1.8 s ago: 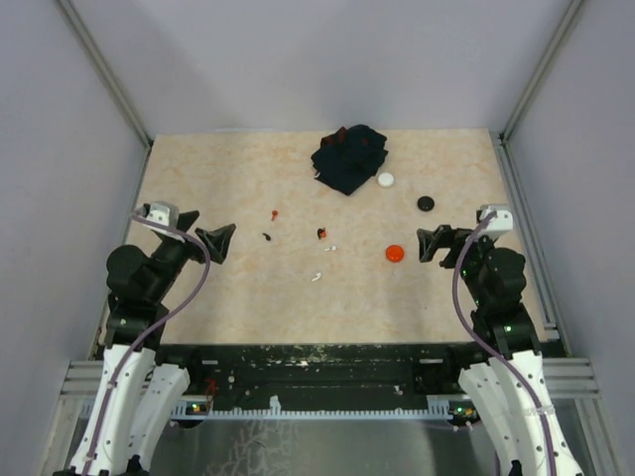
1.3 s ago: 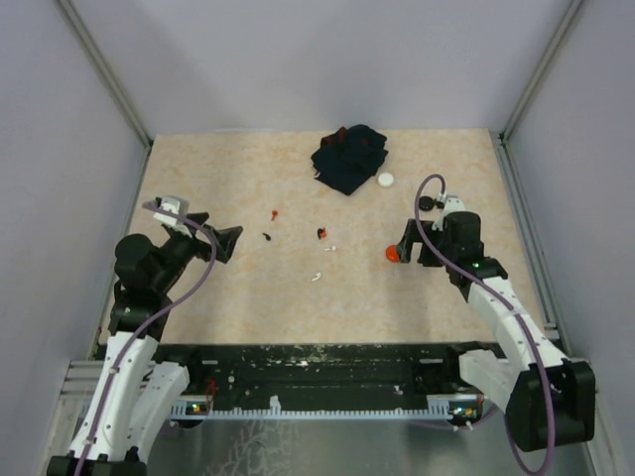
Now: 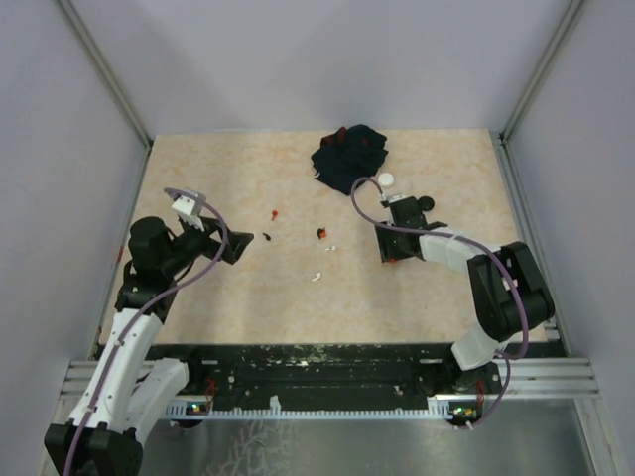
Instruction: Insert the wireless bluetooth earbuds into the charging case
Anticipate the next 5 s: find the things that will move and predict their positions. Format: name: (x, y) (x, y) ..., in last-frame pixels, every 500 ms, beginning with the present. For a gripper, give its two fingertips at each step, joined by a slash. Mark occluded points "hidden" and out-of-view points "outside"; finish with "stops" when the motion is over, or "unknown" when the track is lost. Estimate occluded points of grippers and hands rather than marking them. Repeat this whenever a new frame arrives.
orange charging case: (393, 254) (380, 259) hidden (317, 262) (311, 266) (305, 271) (301, 260) (295, 245) stops
robot's left gripper: (225, 222)/(251, 234) (241, 227)/(262, 237) (271, 245)/(283, 252) (296, 258)/(302, 264) (308, 267)/(312, 272) (312, 273)/(312, 273) (308, 264)/(309, 267) (293, 242)/(295, 246) stops
robot's right gripper: (383, 256)/(399, 252) (365, 256)/(380, 248) (329, 261)/(339, 246) (315, 271)/(319, 253) (310, 279)/(310, 258) (309, 282)/(307, 259) (311, 278)/(316, 239) (302, 269)/(317, 235) (305, 247)/(313, 225) (301, 250)/(301, 236) (300, 249)/(298, 241)

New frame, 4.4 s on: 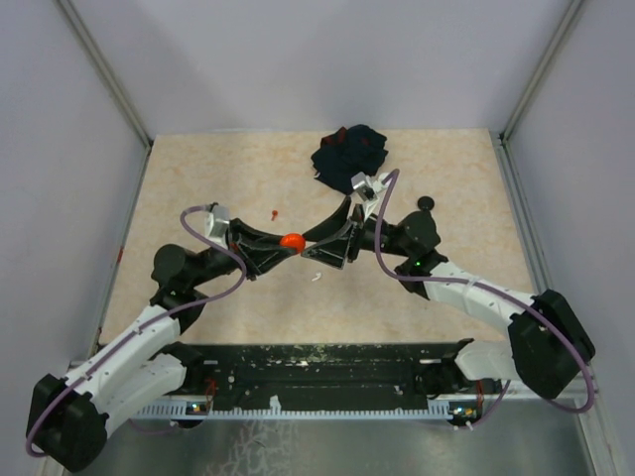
orange charging case: (293, 243) (294, 243) (295, 244) (296, 247) (298, 257) (300, 260) (301, 261) (301, 263) (300, 265) (298, 265) (296, 261)
robot's left gripper: (294, 242)/(296, 247) (297, 243)/(298, 248) (298, 244)/(299, 249) (298, 243)/(301, 252) (300, 259)/(301, 268) (302, 262)/(302, 271) (302, 262)/(302, 274) (302, 263)/(303, 274) (302, 268)/(302, 273) (298, 268)/(297, 275) (296, 264)/(297, 270)
robot's right gripper: (301, 250)/(302, 236) (300, 250)/(298, 241) (300, 247)/(299, 242) (299, 244)/(299, 238) (304, 257)/(304, 252) (306, 261)/(306, 255) (306, 263)/(306, 257) (306, 264)/(306, 259) (305, 268)/(305, 262) (302, 266)/(302, 260) (301, 259)/(301, 254)

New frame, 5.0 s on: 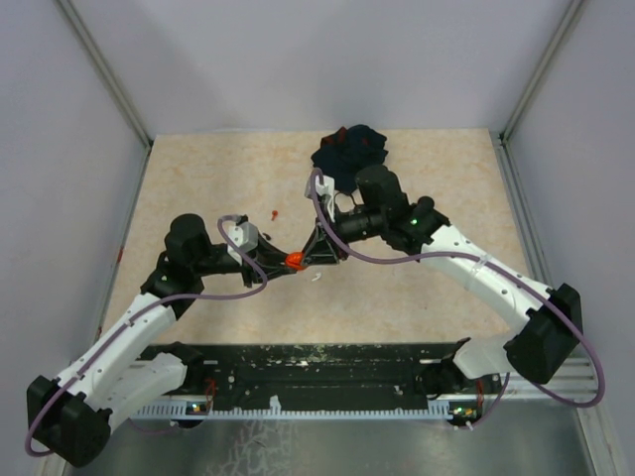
orange charging case: (296, 261) (296, 263) (291, 252) (271, 232) (263, 227) stops
robot's left gripper: (296, 263)/(297, 270) (295, 264)/(295, 271) (292, 262)/(293, 268) (268, 235)/(272, 240) (260, 233)/(265, 237) stops
robot's right gripper: (301, 259)/(301, 254) (303, 247)/(305, 241) (308, 229)/(313, 220) (318, 234)/(327, 228) (325, 231)/(334, 227) (324, 234)/(331, 231) (324, 232)/(331, 229) (321, 229)/(328, 226) (325, 229)/(328, 227) (364, 250)/(369, 248) (367, 266)/(377, 262)

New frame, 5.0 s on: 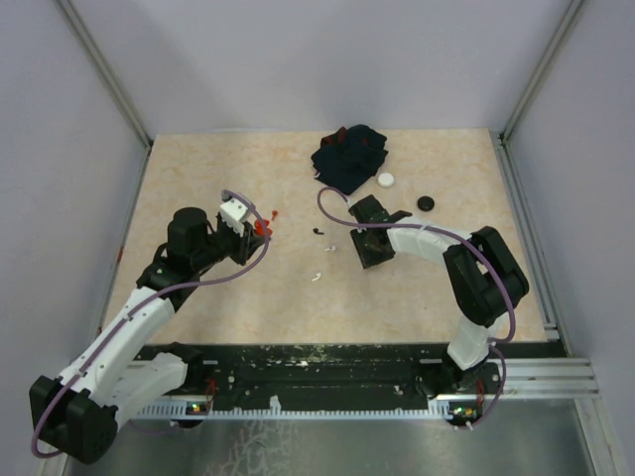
orange charging case: (263, 228) (263, 228) (263, 228) (263, 228) (263, 228) (263, 228) (263, 228) (263, 228) (263, 228) (265, 230) (275, 223)
robot's left gripper: (260, 234)/(265, 237) (260, 234)/(265, 237) (260, 234)/(265, 237) (260, 234)/(265, 238) (260, 234)/(265, 238) (260, 234)/(265, 238) (260, 234)/(265, 238) (261, 234)/(265, 238) (261, 234)/(266, 238) (263, 235)/(268, 239) (273, 234)/(277, 239)
robot's right gripper: (366, 266)/(376, 262) (358, 266)/(367, 262) (356, 256)/(367, 251) (364, 264)/(377, 258) (356, 264)/(369, 259) (349, 254)/(361, 249) (351, 241)/(360, 237) (357, 250)/(365, 245) (358, 250)/(365, 246) (359, 250)/(363, 248) (356, 233)/(360, 231)

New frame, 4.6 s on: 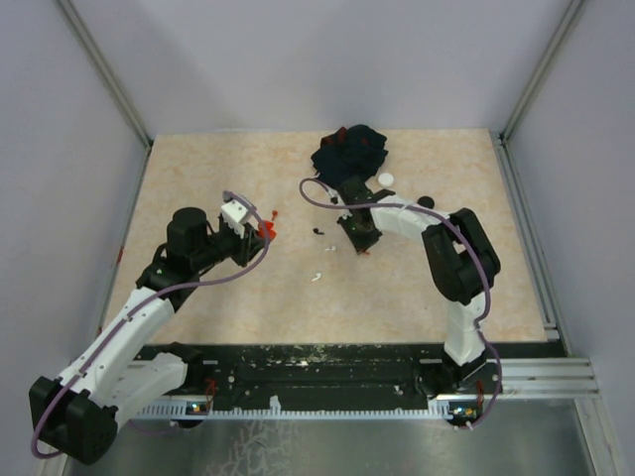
orange charging case: (266, 230) (278, 220) (289, 210) (297, 203) (297, 200) (297, 199) (297, 200) (298, 200) (299, 201) (301, 210) (303, 222)
orange earbud: (365, 252) hidden hidden hidden (304, 197) hidden hidden hidden hidden (304, 213) (306, 225)
robot's left gripper: (264, 235)/(268, 239) (277, 232)/(280, 237) (294, 214)/(297, 220) (298, 206)/(301, 213) (298, 202)/(301, 209) (298, 203)/(301, 210) (298, 203)/(302, 210) (300, 204)/(304, 210) (300, 204)/(304, 210) (301, 213)/(305, 218) (304, 227)/(307, 233)
robot's right gripper: (359, 251)/(363, 249) (353, 220)/(357, 218) (332, 197)/(336, 195) (317, 187)/(321, 185) (305, 190)/(308, 187) (298, 198)/(301, 195) (298, 199)/(301, 197) (298, 200)/(304, 197) (299, 200)/(310, 196) (311, 201)/(330, 191) (327, 230)/(345, 206)

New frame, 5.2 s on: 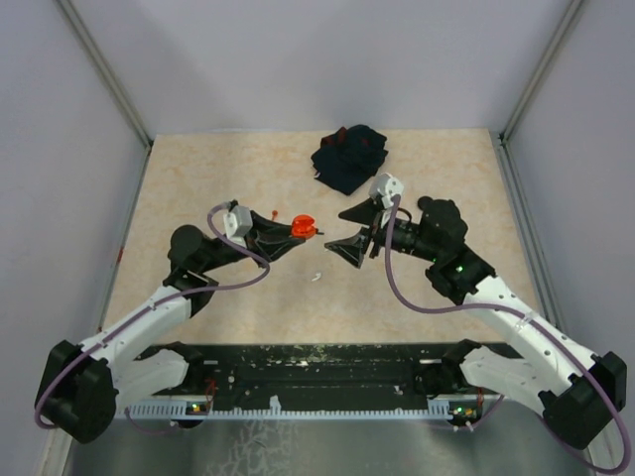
orange charging case: (304, 227) (305, 235) (306, 238) (307, 240) (307, 242) (309, 241) (309, 238) (309, 239) (318, 241) (333, 242) (337, 241)
orange earbud: (307, 230) (308, 239) (309, 241) (310, 243) (310, 245) (312, 244) (312, 241) (312, 242) (320, 243) (335, 244) (339, 243)
robot's left gripper: (303, 230)/(305, 237) (304, 239)/(305, 246) (307, 242)/(308, 250) (308, 243)/(308, 250) (304, 238)/(306, 251) (305, 248)/(305, 248) (304, 244)/(304, 245) (304, 244)/(304, 244) (297, 224)/(304, 238) (276, 207)/(301, 222) (256, 197)/(280, 199)
robot's right gripper: (326, 242)/(339, 214) (318, 255)/(321, 232) (310, 255)/(311, 238) (310, 249)/(310, 242) (311, 250)/(311, 243) (312, 252)/(313, 245) (310, 252)/(311, 240) (309, 250)/(309, 244) (319, 244)/(320, 238) (334, 250)/(336, 244) (338, 250)/(341, 244)

